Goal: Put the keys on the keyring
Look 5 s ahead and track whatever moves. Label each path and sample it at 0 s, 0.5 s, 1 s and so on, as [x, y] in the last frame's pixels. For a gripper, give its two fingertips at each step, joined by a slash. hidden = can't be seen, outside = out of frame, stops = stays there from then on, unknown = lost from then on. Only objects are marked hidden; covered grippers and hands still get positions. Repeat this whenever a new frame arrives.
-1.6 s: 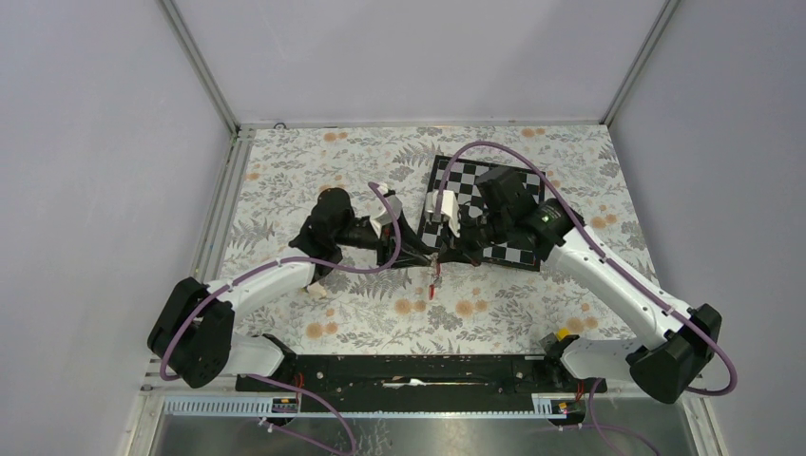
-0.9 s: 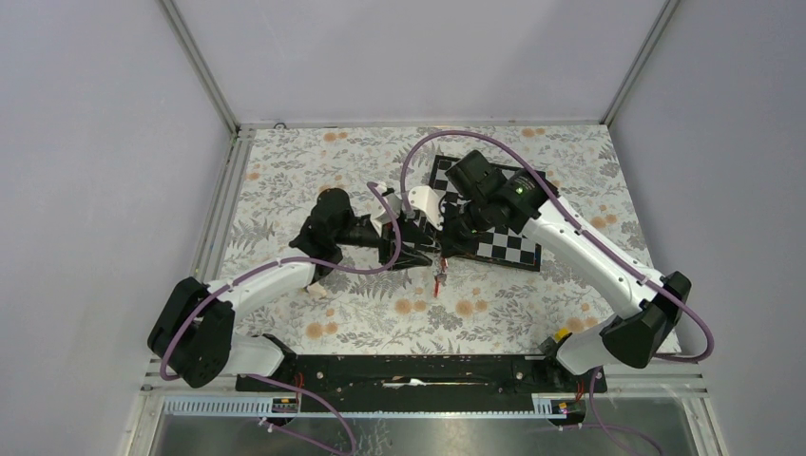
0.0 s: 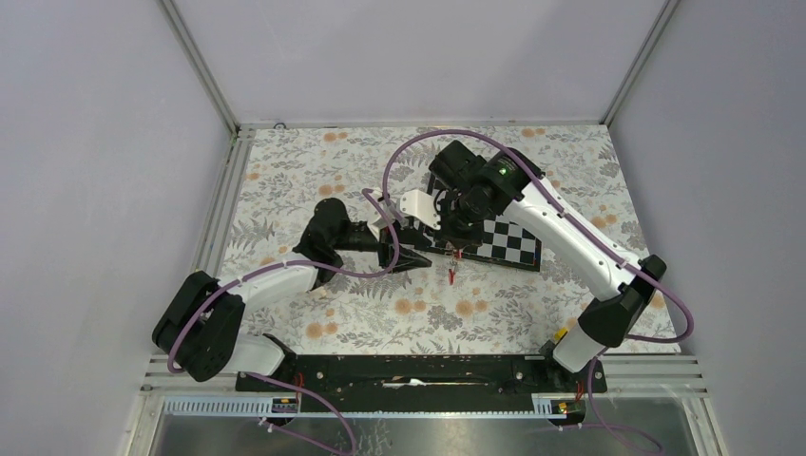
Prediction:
keyring with red tag: [452, 267] [441, 271] [431, 275] stops
red-headed key: [458, 254] [447, 258] [435, 262] stops
robot's left gripper: [433, 244]/[432, 262] [433, 246]/[432, 261] [433, 249]/[432, 258] [432, 253]/[432, 256] [432, 255]/[432, 255] [429, 260]/[429, 260] [430, 253]/[430, 253] stops
robot's right gripper: [458, 246]/[458, 246] [450, 253]/[450, 253] [436, 255]/[436, 255] [434, 255]/[434, 255] [435, 256]/[435, 256] [441, 257]/[442, 248] [441, 260]/[441, 248] [437, 261]/[436, 251] stops

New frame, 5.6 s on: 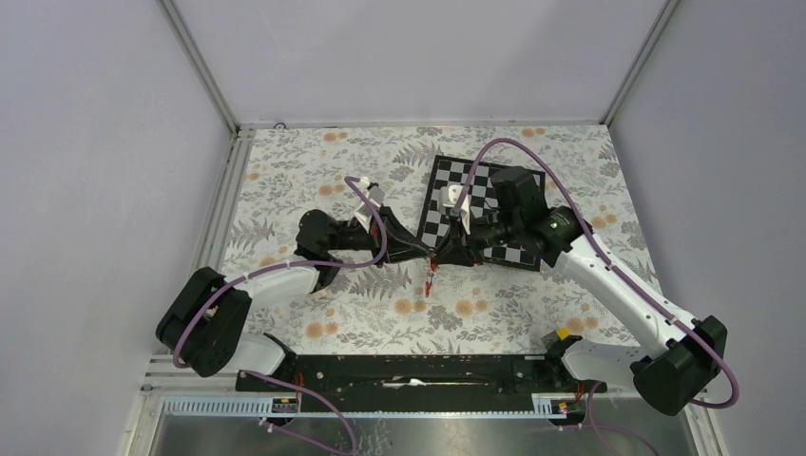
robot's right gripper: [433, 260]/[433, 256] [434, 258]/[434, 258] [440, 262]/[440, 262] [446, 257]/[446, 257] [443, 258]/[443, 258] [440, 259]/[440, 259] [440, 258]/[440, 258] [441, 260]/[441, 260] [444, 270]/[445, 255] [442, 259]/[444, 243] [439, 267]/[439, 255]

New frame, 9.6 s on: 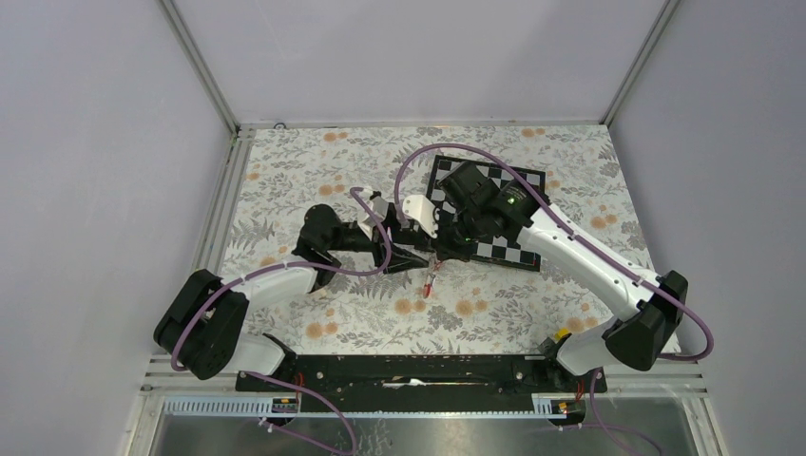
keyring with red tag: [431, 278] [423, 273] [422, 272] [426, 276] [431, 278] [431, 281] [427, 285] [425, 285] [421, 287] stops
red-headed key: [437, 265] [438, 263] [437, 265] [436, 265] [437, 265] [436, 268] [432, 272] [431, 273] [428, 275] stops
robot's left gripper: [431, 243]/[429, 262] [433, 248]/[432, 259] [433, 251]/[433, 256] [434, 252]/[433, 256] [433, 255]/[433, 255] [432, 259]/[432, 259] [429, 263]/[429, 263] stops
robot's right gripper: [439, 257]/[439, 257] [438, 255]/[438, 255] [438, 257]/[438, 257] [437, 259]/[437, 259] [436, 258]/[436, 258] [437, 265]/[439, 253] [437, 272]/[437, 261] [436, 270]/[435, 269] [433, 272]/[433, 272] stops

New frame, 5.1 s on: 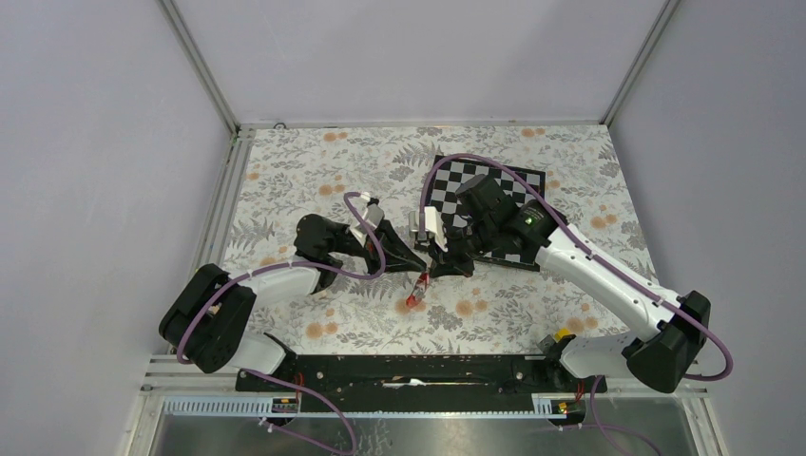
keyring with red tag: [417, 290] [417, 292] [419, 292] [418, 290] [423, 285] [426, 283] [423, 282] [431, 281] [442, 279] [442, 276] [434, 277]
red-headed key: [423, 277] [422, 280] [424, 281] [429, 281] [431, 276] [432, 275] [431, 273] [440, 272] [453, 269] [456, 267] [449, 268]
robot's left gripper: [427, 268]/[427, 268] [425, 272]/[425, 272] [426, 272]/[426, 272] [426, 267]/[426, 267] [429, 259]/[429, 259] [429, 259]/[429, 259] [430, 258]/[430, 258] [430, 243]/[427, 257] [430, 231]/[426, 254] [429, 229]/[426, 256] [437, 247]/[434, 261]
robot's right gripper: [430, 274]/[430, 274] [428, 278]/[428, 278] [429, 276]/[429, 276] [436, 273]/[436, 260] [433, 268]/[432, 255] [431, 265]/[430, 258] [430, 263]/[430, 263] [440, 266]/[440, 266] [454, 262]/[454, 262] [453, 257]/[453, 257] [444, 258]/[444, 258]

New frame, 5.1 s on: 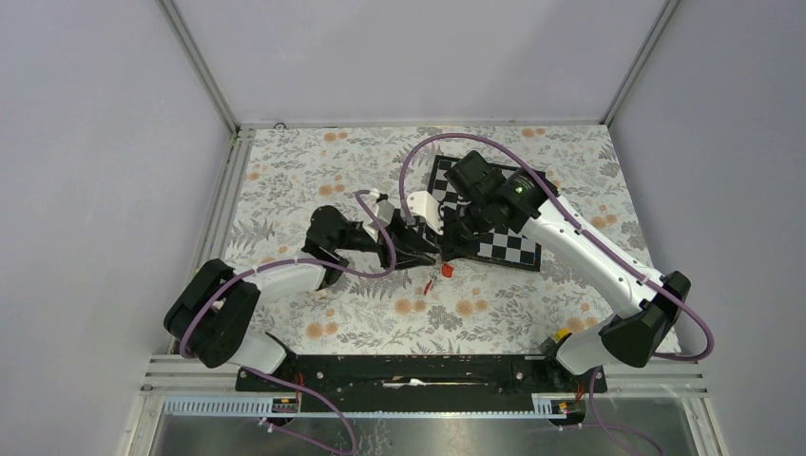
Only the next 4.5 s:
keyring with red tag: [432, 277] [434, 278] [436, 283] [434, 288] [430, 292] [421, 289] stops
red-headed key: [447, 268] [446, 268] [445, 272] [441, 278] [438, 283] stops
robot's left gripper: [438, 251]/[436, 260] [438, 256]/[438, 257] [437, 261]/[437, 261] [432, 272]/[432, 272] stops
robot's right gripper: [443, 258]/[443, 258] [443, 259]/[443, 259] [443, 263]/[443, 259] [445, 277]/[445, 258] [441, 288]/[439, 271] [438, 280]/[438, 279] stops

